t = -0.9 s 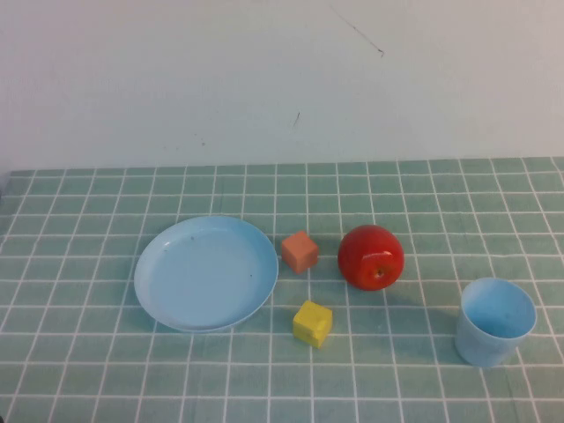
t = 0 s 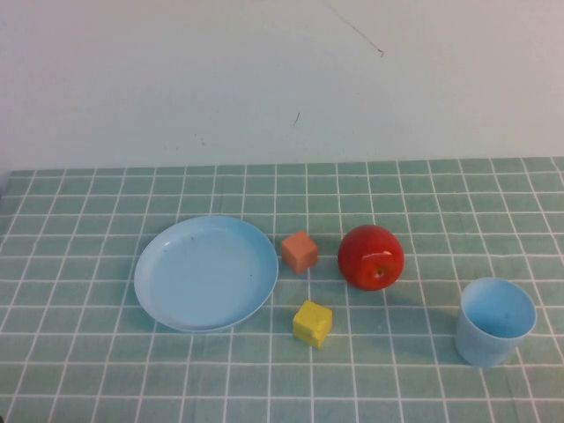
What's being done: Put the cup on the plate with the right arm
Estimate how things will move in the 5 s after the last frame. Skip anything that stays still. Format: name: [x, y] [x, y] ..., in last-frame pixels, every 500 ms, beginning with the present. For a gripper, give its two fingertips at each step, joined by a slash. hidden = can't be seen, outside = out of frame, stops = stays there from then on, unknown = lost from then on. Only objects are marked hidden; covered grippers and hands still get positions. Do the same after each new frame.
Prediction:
light blue cup: [495, 322] [495, 322] [495, 322] [495, 322] [495, 322] [495, 322] [495, 322] [495, 322] [495, 322] [467, 271] [351, 179]
robot's right gripper: outside outside outside outside outside outside outside [531, 274]/[538, 271] [508, 292]/[532, 282] [488, 257]/[489, 257] [371, 158]/[373, 157]

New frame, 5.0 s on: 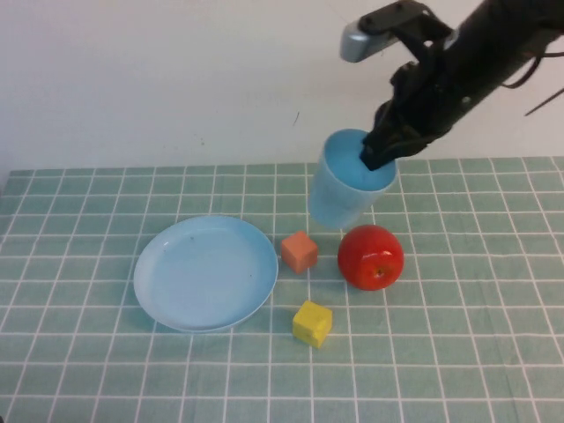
light blue cup: [351, 179] [289, 225] [239, 262] stops
robot's right gripper: [371, 158]/[373, 157] [249, 214]/[250, 213] [251, 237]/[259, 230] [266, 110]/[267, 108] outside outside outside outside outside outside outside

